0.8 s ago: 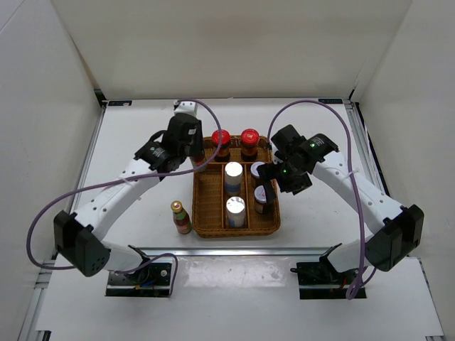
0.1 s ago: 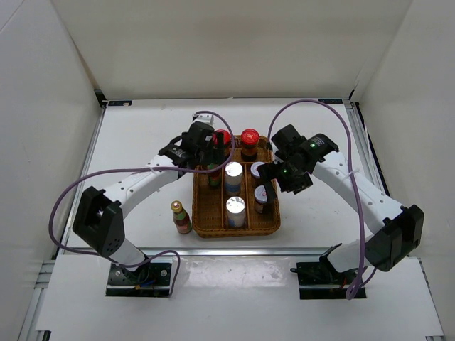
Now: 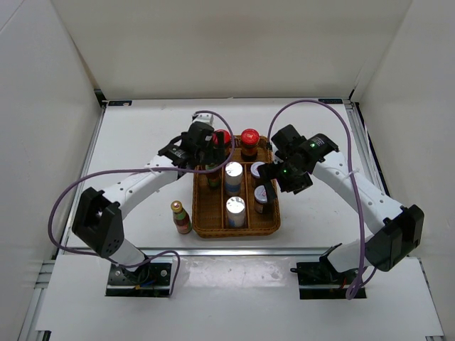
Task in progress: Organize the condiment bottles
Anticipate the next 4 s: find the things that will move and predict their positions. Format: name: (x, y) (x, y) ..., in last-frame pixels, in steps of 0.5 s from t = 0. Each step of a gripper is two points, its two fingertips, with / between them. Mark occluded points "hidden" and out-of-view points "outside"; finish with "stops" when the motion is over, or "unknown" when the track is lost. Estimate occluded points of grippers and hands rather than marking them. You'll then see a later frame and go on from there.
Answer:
yellow-capped sauce bottle: (181, 218) (181, 218) (181, 218) (183, 207) (195, 178) (206, 192) (211, 197) stops
robot's left gripper: (199, 154)/(222, 155) (169, 146)/(195, 148) (171, 188)/(194, 190) (178, 197)/(187, 198) (189, 155)/(199, 156) (205, 174)/(214, 177) (207, 172)/(229, 176) (187, 145)/(213, 147) (120, 161)/(147, 151)
robot's right gripper: (269, 200)/(293, 192) (269, 200)/(293, 192) (267, 202)/(291, 194) (266, 203)/(290, 195) (266, 203)/(289, 195) (267, 203)/(290, 195) (275, 197)/(300, 190) (282, 178)/(310, 173) (287, 153)/(317, 151)

